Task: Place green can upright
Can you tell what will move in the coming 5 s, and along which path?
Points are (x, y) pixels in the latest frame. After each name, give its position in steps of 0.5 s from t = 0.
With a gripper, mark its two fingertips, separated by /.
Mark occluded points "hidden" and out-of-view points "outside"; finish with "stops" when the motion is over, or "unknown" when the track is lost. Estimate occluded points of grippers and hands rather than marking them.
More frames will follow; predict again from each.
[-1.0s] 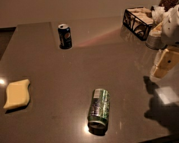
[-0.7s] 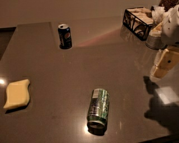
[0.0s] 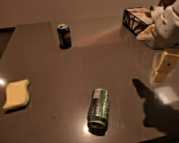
green can: (99, 108) (98, 108) (98, 108) (98, 108) (99, 108) (98, 108) (98, 108) (95, 103) (90, 90) (89, 78) (89, 71)
robot gripper: (137, 38)/(153, 85) (121, 55)/(152, 107) (101, 73)/(144, 121) (83, 88)/(133, 127) (72, 97)/(125, 127) (74, 100)/(120, 123) (85, 109)/(109, 120) (84, 103)/(106, 115) (80, 89)/(98, 102) (80, 74)/(92, 87) (81, 66)/(87, 79)

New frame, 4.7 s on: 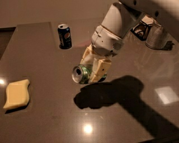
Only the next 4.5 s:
green can: (89, 73) (88, 70) (87, 68) (86, 68) (85, 67) (85, 68) (84, 69) (83, 70) (83, 70) (82, 70)
robot gripper: (80, 70)/(89, 82) (82, 65)/(86, 78) (82, 62)/(83, 75) (83, 61)/(81, 73) (83, 60)/(80, 72) (83, 60)/(79, 71) (83, 61)/(79, 72) (83, 63)/(78, 73) (82, 63)/(78, 74) (81, 62)/(77, 75)

